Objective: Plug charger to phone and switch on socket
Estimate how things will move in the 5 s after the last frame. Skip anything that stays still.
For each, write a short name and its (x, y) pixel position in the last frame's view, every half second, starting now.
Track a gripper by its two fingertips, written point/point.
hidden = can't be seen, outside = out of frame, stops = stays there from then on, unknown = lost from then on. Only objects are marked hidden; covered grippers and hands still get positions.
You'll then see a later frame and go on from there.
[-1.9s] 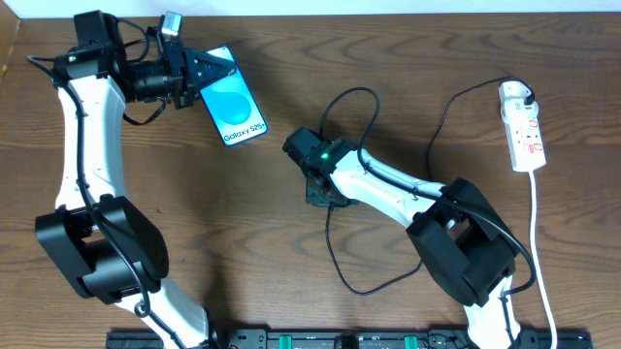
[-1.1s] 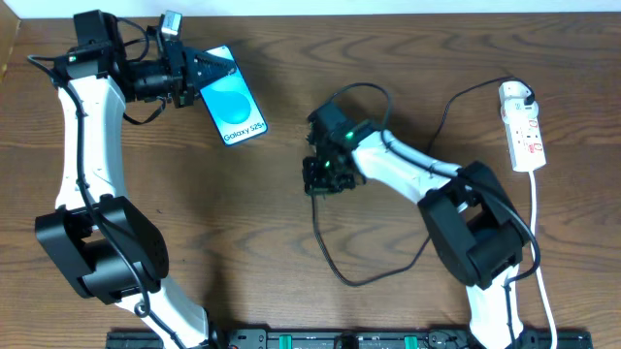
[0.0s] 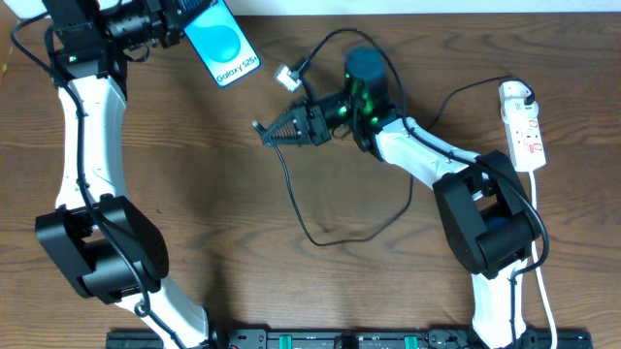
blue-screen smartphone: (217, 37) (215, 26) (215, 23) (221, 29) (226, 38) (227, 41) (227, 42) (227, 43) (228, 46) (230, 51) (231, 51)
black charging cable: (410, 192) (394, 178) (386, 169) stops
robot's left gripper: outside outside outside outside (225, 2)/(225, 1) (226, 2)/(225, 1) (226, 4)/(226, 3) (227, 4)/(226, 3) (227, 6)/(227, 5) (230, 19)/(230, 18) (229, 18)/(229, 17)
robot's right gripper: (264, 137)/(264, 137) (264, 114)/(264, 114) (265, 105)/(265, 105) (265, 109)/(265, 109) (265, 114)/(265, 114) (261, 118)/(261, 118) stops

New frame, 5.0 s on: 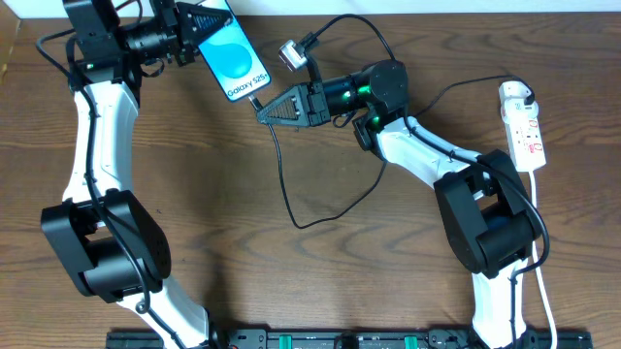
blue-screen smartphone: (231, 51) (211, 49) (213, 49) (214, 50) (215, 50) (216, 50) (217, 52) (219, 53) (226, 53) stops
robot's left gripper: (229, 18)/(229, 17) (209, 19)/(208, 17) (211, 20)/(211, 19) (221, 23)/(221, 22) (218, 22)/(218, 21) (213, 21)/(212, 20) (214, 22)/(214, 21) (216, 22)/(216, 21) (224, 23)/(224, 22) stops

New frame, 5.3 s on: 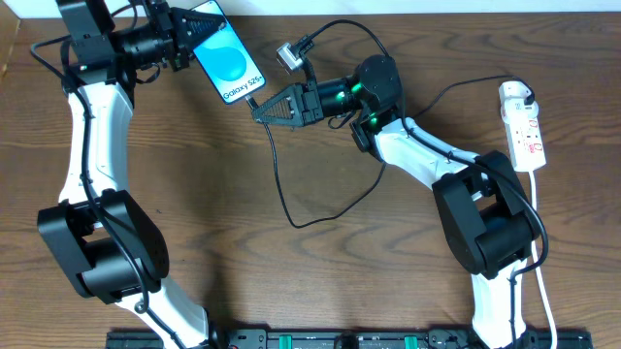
blue-screen smartphone: (226, 53) (226, 52) (224, 51) (222, 48) (222, 47) (214, 50) (201, 53) (228, 71) (265, 98) (289, 123) (320, 131)
black charging cable: (382, 170) (382, 170) (382, 170) (382, 170) (382, 170) (379, 168) (375, 168) (375, 170) (377, 171) (385, 176) (400, 185)
robot's left gripper: (224, 23)/(224, 22) (224, 22)/(224, 21) (223, 22)/(223, 21) (222, 20)/(222, 19) (218, 17)/(218, 16) (227, 21)/(227, 20) (197, 23)/(197, 22) (215, 26)/(215, 25) (270, 77)/(271, 76) (298, 106)/(299, 105) (332, 115)/(333, 115)
robot's right gripper: (256, 116)/(256, 116) (256, 115)/(256, 115) (254, 111)/(254, 111) (253, 107)/(253, 107) (248, 100)/(248, 100) (250, 79)/(253, 92) (301, 72)/(313, 101) (358, 107)/(389, 132) (434, 100)/(481, 123) (447, 110)/(498, 132) (446, 112)/(498, 133)

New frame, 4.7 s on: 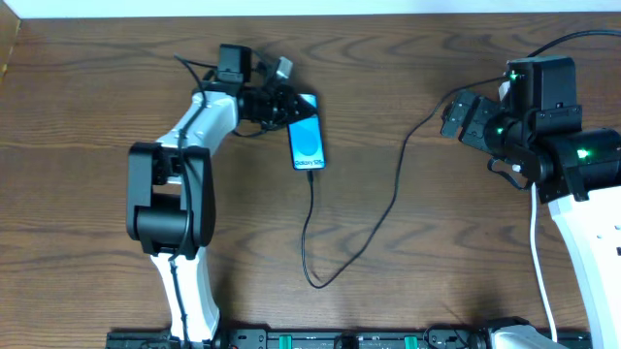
blue-screen smartphone: (305, 132) (330, 130) (344, 141) (350, 148) (355, 155) (356, 160) (352, 162) stops
black charging cable: (397, 184) (402, 186) (410, 190) (417, 193) (423, 197) stops
robot's left gripper: (315, 112)/(316, 112) (341, 109)/(342, 109) (353, 124)/(354, 124) (362, 137)/(363, 137) (366, 144)/(368, 143) (362, 146)/(379, 135) (343, 153)/(370, 139) (330, 153)/(359, 140) (319, 151)/(351, 139) (254, 140)/(288, 131) (193, 116)/(239, 109)
robot's right gripper: (447, 111)/(498, 132) (442, 117)/(493, 136) (433, 123)/(485, 140) (433, 123)/(485, 140) (432, 123)/(484, 141) (432, 125)/(484, 142) (432, 125)/(484, 143) (432, 126)/(483, 143) (432, 127)/(483, 145) (432, 131)/(484, 148) (434, 133)/(486, 151)

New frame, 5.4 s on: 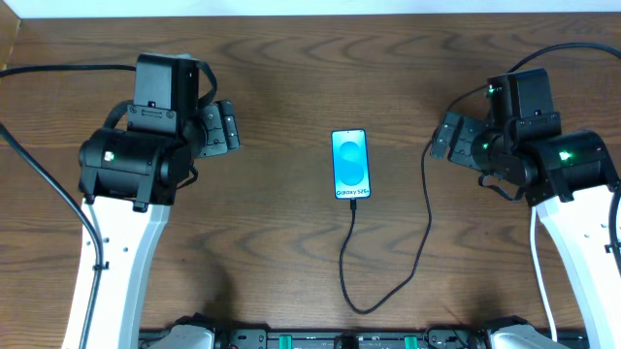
robot's right gripper: (436, 135)/(488, 152) (436, 133)/(490, 142) (523, 83)/(577, 99) (545, 72)/(591, 87) (520, 96)/(559, 108) (501, 106)/(537, 116) (499, 111)/(534, 121) (497, 118)/(535, 125) (494, 116)/(529, 124) (497, 113)/(532, 123) (538, 103)/(585, 116)

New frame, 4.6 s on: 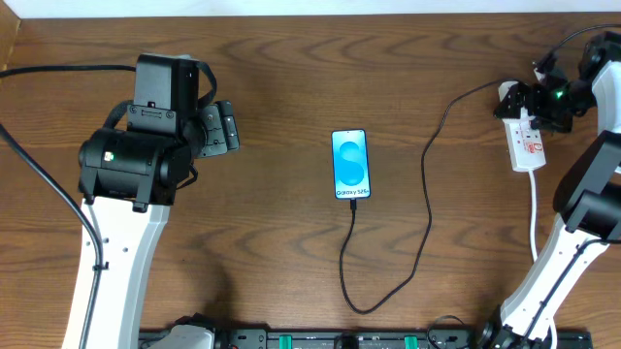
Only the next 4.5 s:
robot's left gripper: (172, 128)/(224, 121) (172, 128)/(224, 121) (172, 128)/(224, 121) (172, 128)/(224, 121) (172, 130)/(224, 122) (171, 137)/(222, 128) (167, 131)/(216, 122) (144, 170)/(189, 160) (153, 195)/(192, 181) (172, 201)/(214, 193)
robot's right gripper: (498, 113)/(533, 125) (550, 95)/(601, 108) (574, 77)/outside stops

